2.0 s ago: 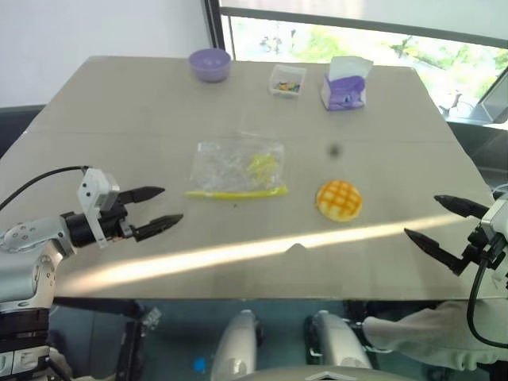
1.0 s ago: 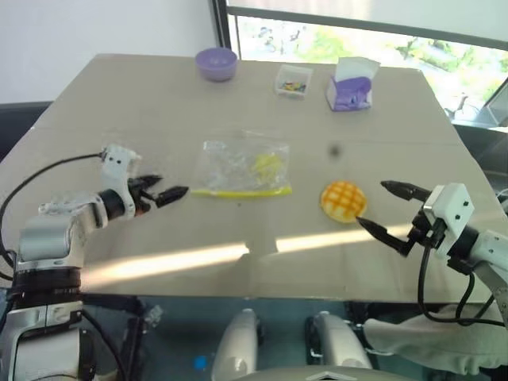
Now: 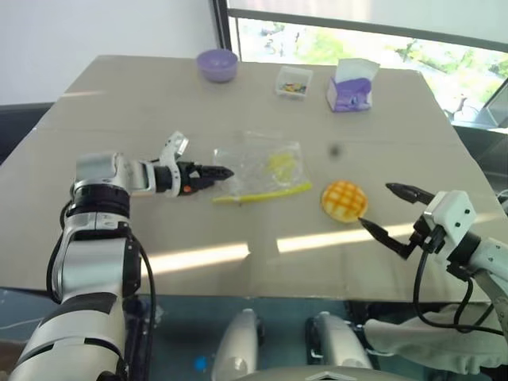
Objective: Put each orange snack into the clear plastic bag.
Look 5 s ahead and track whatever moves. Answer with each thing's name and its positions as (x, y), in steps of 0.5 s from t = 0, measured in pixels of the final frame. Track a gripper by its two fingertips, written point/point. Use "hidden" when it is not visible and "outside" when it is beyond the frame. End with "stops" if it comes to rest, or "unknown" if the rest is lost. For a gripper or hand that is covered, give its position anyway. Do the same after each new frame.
clear plastic zip bag: (261, 172) (278, 172) (291, 173) (288, 155) (276, 153) (268, 155) (271, 142) (270, 141) (270, 141) (275, 143) (275, 144)
left gripper: (234, 173)/(214, 183) (252, 170)/(234, 183) (258, 183)/(252, 187) (264, 158)/(258, 164) (257, 156)/(251, 162) (249, 154)/(241, 162) (232, 125)/(240, 133) (248, 147)/(258, 160) (257, 148)/(260, 152) (251, 156)/(252, 159) (248, 162)/(249, 164)
right gripper: (386, 184)/(358, 217) (386, 183)/(358, 217) (380, 184)/(352, 218) (331, 173)/(314, 206) (311, 166)/(307, 180) (299, 156)/(299, 164) (304, 139)/(302, 144) (305, 141)/(302, 146) (304, 140)/(302, 145) (304, 150)/(301, 155) (307, 156)/(304, 160)

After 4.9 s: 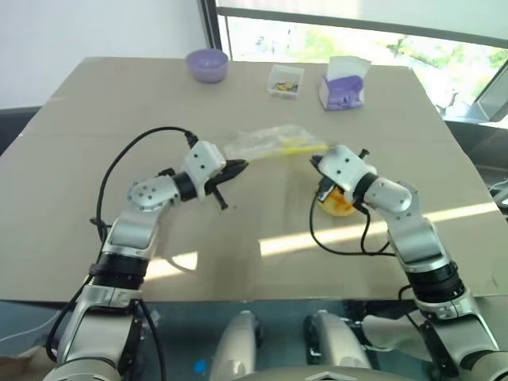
clear plastic zip bag: (276, 143) (272, 150) (273, 156) (275, 161) (276, 162) (278, 161) (266, 143) (265, 138) (266, 137) (279, 141) (284, 146)
round orange waffle bun: (337, 196) (337, 196) (337, 196) (337, 196) (337, 196) (337, 196) (337, 196) (339, 195) (340, 196) (321, 171) (323, 169)
left gripper: (247, 161)/(248, 164) (252, 166)/(253, 168) (253, 178)/(255, 181) (255, 190)/(256, 194) (254, 181)/(256, 184) (252, 177)/(254, 180) (243, 162)/(245, 165) (241, 157)/(243, 160) (243, 155)/(244, 158) (254, 158)/(256, 160) (258, 162)/(260, 164)
right gripper: (313, 156)/(310, 160) (287, 158)/(283, 161) (288, 160)/(285, 163) (290, 161)/(287, 165) (296, 171)/(289, 177) (303, 160)/(288, 186) (316, 144)/(298, 176) (346, 172)/(320, 191) (351, 185)/(332, 193) (332, 161)/(314, 167) (333, 157)/(317, 165)

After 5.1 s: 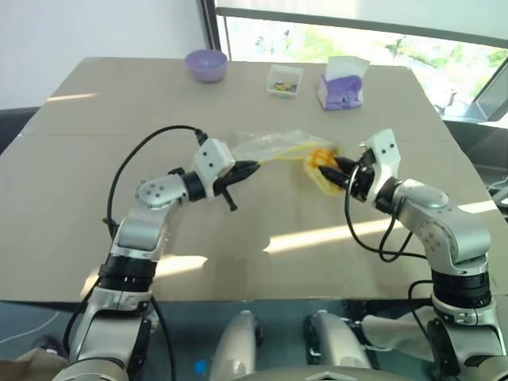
clear plastic zip bag: (285, 147) (282, 156) (277, 162) (273, 165) (270, 167) (269, 167) (276, 160) (277, 158) (273, 157) (272, 154) (275, 150)
round orange waffle bun: (325, 170) (318, 175) (312, 176) (306, 175) (300, 174) (291, 172) (283, 170) (284, 168) (285, 167) (285, 163) (282, 159)
left gripper: (259, 163)/(260, 165) (263, 177)/(264, 180) (265, 187)/(266, 190) (265, 189)/(267, 192) (266, 191)/(267, 195) (265, 181)/(266, 185) (254, 158)/(255, 161) (256, 156)/(258, 159) (255, 158)/(257, 161) (253, 153)/(255, 157) (250, 143)/(251, 146)
right gripper: (334, 158)/(318, 167) (327, 163)/(311, 171) (319, 163)/(304, 170) (310, 164)/(296, 168) (301, 164)/(288, 167) (301, 163)/(286, 173) (330, 152)/(309, 182) (326, 153)/(310, 184) (319, 155)/(309, 175) (318, 162)/(314, 170) (323, 160)/(315, 171)

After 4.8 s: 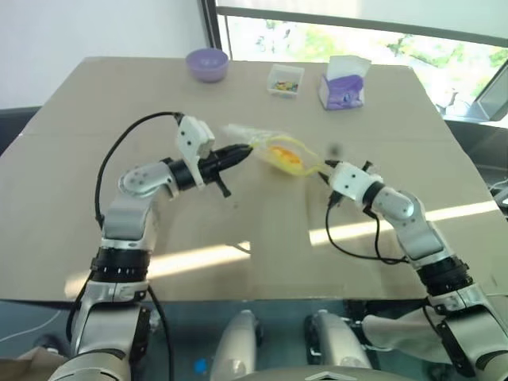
clear plastic zip bag: (277, 150) (272, 150) (268, 149) (264, 150) (283, 134) (296, 142) (297, 172) stops
round orange waffle bun: (284, 160) (279, 159) (274, 159) (271, 159) (295, 143) (308, 148) (304, 176) stops
left gripper: (251, 145)/(252, 148) (249, 140)/(250, 143) (246, 135)/(248, 138) (246, 134)/(247, 137) (251, 111)/(253, 114) (257, 125)/(258, 129) (260, 175)/(261, 179) (264, 177)/(266, 181) stops
right gripper: (325, 161)/(317, 171) (321, 158)/(312, 171) (317, 155)/(306, 170) (311, 158)/(305, 167) (336, 120)/(334, 125) (352, 125)/(348, 134) (348, 178)/(340, 195) (293, 160)/(287, 180) (278, 163)/(274, 179) (272, 170)/(271, 180) (272, 170)/(270, 181)

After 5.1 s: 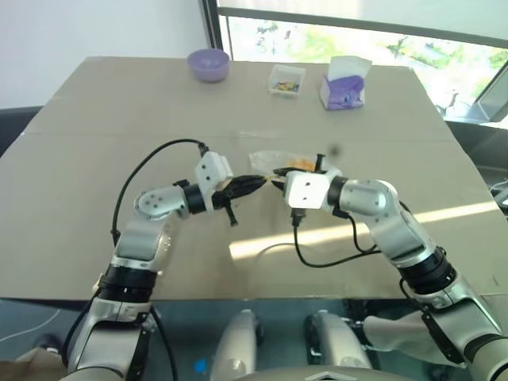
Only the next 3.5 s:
clear plastic zip bag: (295, 173) (295, 173) (294, 174) (294, 174) (295, 174) (297, 172) (300, 169) (298, 154)
round orange waffle bun: (304, 176) (304, 176) (304, 177) (304, 177) (306, 176) (308, 173) (309, 178) (306, 161)
left gripper: (265, 176)/(267, 180) (265, 175)/(267, 179) (266, 176)/(268, 180) (267, 177)/(269, 181) (267, 177)/(269, 181) (263, 175)/(264, 179) (257, 148)/(259, 152) (254, 125)/(256, 129)
right gripper: (272, 171)/(271, 181) (271, 173)/(271, 178) (284, 176)/(284, 181) (310, 180)/(309, 184) (336, 181)/(335, 185) (347, 176)/(345, 181) (352, 147)/(349, 152) (351, 128)/(348, 133)

